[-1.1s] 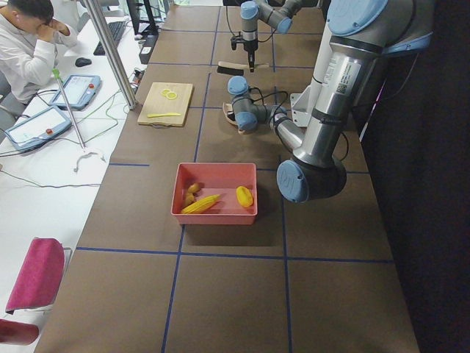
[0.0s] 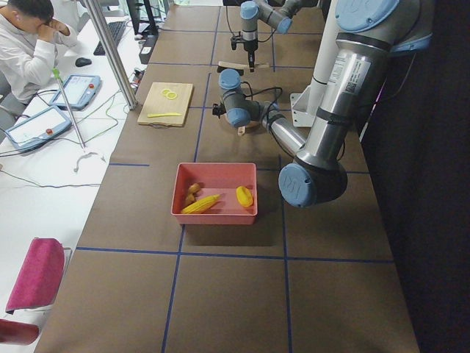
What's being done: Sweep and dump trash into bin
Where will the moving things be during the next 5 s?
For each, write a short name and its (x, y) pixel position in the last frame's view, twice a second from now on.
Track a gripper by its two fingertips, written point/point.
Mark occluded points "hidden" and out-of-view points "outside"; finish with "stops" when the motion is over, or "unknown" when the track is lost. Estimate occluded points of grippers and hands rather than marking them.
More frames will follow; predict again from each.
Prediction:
wooden hand brush with black bristles: (236, 68) (232, 59) (228, 50) (225, 44) (225, 35) (227, 27) (232, 27) (237, 27) (239, 30) (241, 34) (242, 38)
robot's left gripper: (219, 117)/(238, 117) (199, 133)/(218, 129) (182, 164)/(200, 151) (178, 211)/(190, 189) (206, 259)/(211, 231) (230, 285)/(232, 255) (223, 266)/(226, 239) (221, 255)/(224, 228) stops
robot's right gripper: (253, 72)/(252, 69) (250, 65)/(250, 63) (245, 55)/(245, 52) (241, 45)/(241, 42) (241, 32)/(240, 30) (242, 27)/(241, 25) (250, 25)/(249, 22) (253, 28)/(253, 26) (253, 35)/(253, 33) (254, 38)/(254, 37) (252, 36)/(252, 32)

